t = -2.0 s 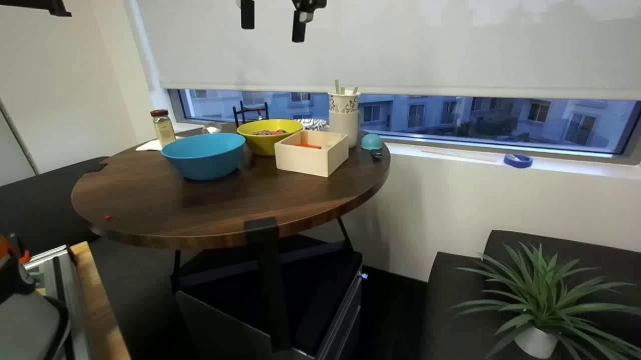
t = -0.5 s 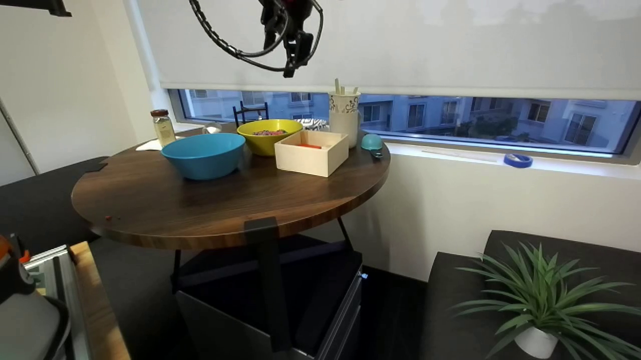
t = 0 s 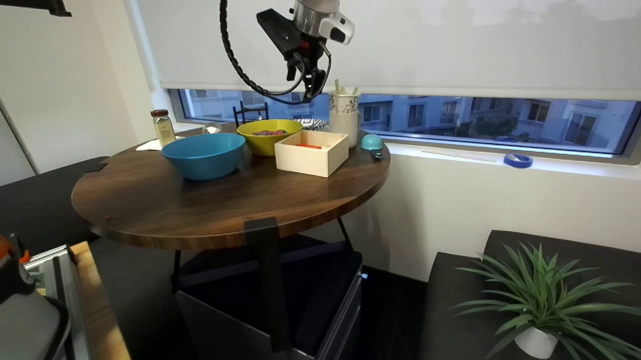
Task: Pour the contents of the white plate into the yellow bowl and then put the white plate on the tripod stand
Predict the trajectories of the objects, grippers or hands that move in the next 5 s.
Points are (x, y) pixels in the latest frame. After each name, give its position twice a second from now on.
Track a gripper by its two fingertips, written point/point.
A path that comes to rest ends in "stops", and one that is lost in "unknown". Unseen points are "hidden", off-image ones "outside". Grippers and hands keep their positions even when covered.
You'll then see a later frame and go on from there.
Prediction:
gripper: (305, 103)/(290, 82) (313, 121)/(298, 102) (314, 120)/(299, 102) (319, 127)/(305, 109) (321, 130)/(308, 111) (322, 129)/(309, 111) (325, 120)/(312, 101) (320, 120)/(311, 100) (316, 132)/(309, 112) (315, 136)/(309, 121) (313, 134)/(311, 130)

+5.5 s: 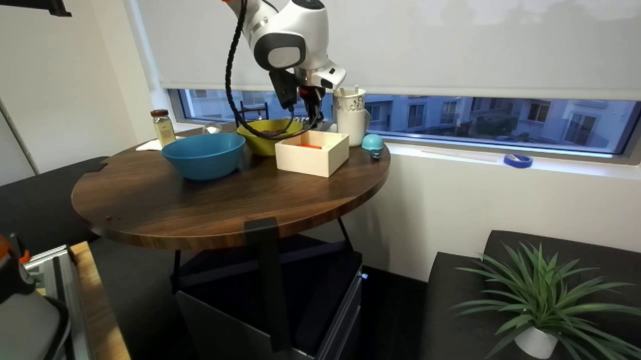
white plate with patterned rim: (309, 125) (303, 114) (296, 103) (287, 96) (284, 100) (283, 103) (283, 100) (281, 96) (279, 95) (278, 94) (274, 92)
gripper: (313, 128)/(312, 127) (313, 118)/(313, 117) (314, 105)/(313, 104) (304, 91)/(302, 90) (305, 90)/(303, 89) (304, 94)/(302, 94) (302, 86)/(300, 87) (299, 75)/(297, 77) (290, 72)/(289, 73) stops

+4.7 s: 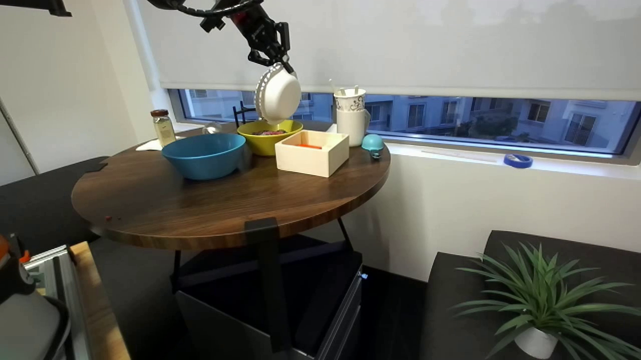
white plate with patterned rim: (277, 94) (274, 90) (271, 82) (270, 81) (268, 79) (266, 77) (264, 70) (258, 74) (244, 79) stops
gripper: (291, 72)/(290, 73) (286, 66)/(284, 68) (283, 55)/(282, 57) (283, 57)/(282, 59) (273, 52)/(272, 54) (272, 50)/(271, 52) (277, 43)/(276, 45) (273, 58)/(272, 59) (264, 66)/(263, 66) (261, 71)/(259, 71) (264, 75)/(262, 74)

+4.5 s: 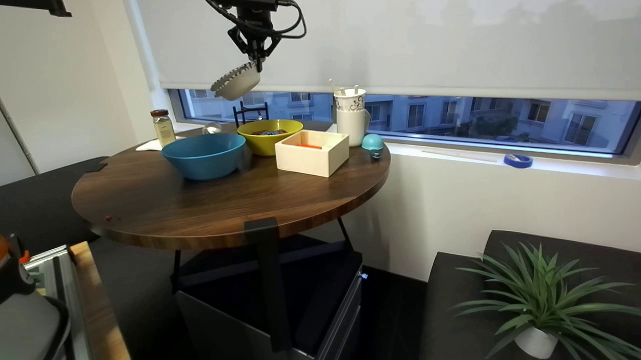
white plate with patterned rim: (236, 82) (241, 81) (243, 86) (245, 90) (246, 94) stops
gripper: (260, 72)/(258, 72) (265, 75)/(264, 74) (269, 81)/(267, 80) (267, 90)/(266, 89) (268, 93)/(266, 92) (270, 96)/(269, 95) (267, 97)/(265, 96) (272, 99)/(264, 95) (291, 85)/(266, 78) (285, 53)/(253, 55) (274, 36)/(237, 47)

